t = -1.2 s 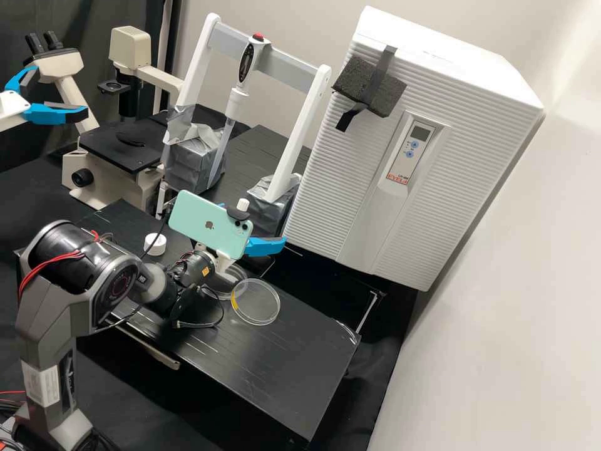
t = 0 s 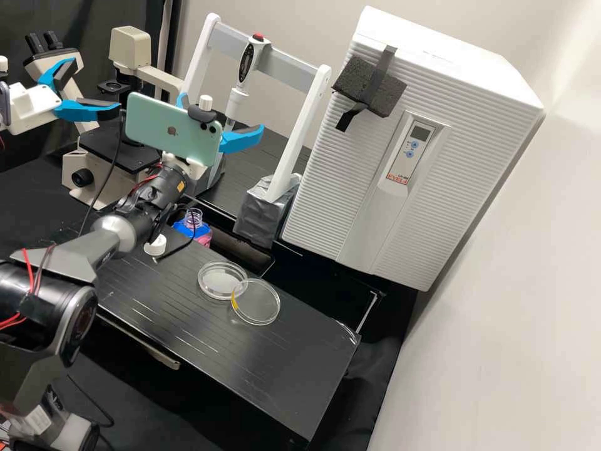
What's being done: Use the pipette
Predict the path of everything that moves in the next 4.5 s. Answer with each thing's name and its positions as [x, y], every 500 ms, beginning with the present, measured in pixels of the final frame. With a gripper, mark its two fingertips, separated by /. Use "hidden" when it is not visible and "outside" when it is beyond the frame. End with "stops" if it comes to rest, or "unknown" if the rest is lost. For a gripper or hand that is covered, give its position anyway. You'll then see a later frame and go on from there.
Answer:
white pipette with red button: [236, 101] [236, 101] [236, 101] [236, 101] [236, 101] [236, 101] [236, 101] [236, 101] [239, 93] [244, 80]
robot's left gripper: [106, 108]/[62, 64] [117, 100]/[71, 58] [118, 102]/[75, 61] [120, 109]/[82, 67] [120, 109]/[82, 67] [119, 112]/[82, 70] [119, 114]/[82, 71] [118, 116]/[81, 74] [118, 116]/[81, 74] [120, 121]/[89, 81]
robot's right gripper: [260, 131]/[188, 100] [272, 106]/[204, 77] [252, 103]/[235, 96] [252, 103]/[235, 96] [256, 101]/[238, 94] [257, 100]/[239, 94] [254, 99]/[236, 92] [252, 98]/[234, 91] [251, 90]/[233, 82] [253, 76]/[234, 65]

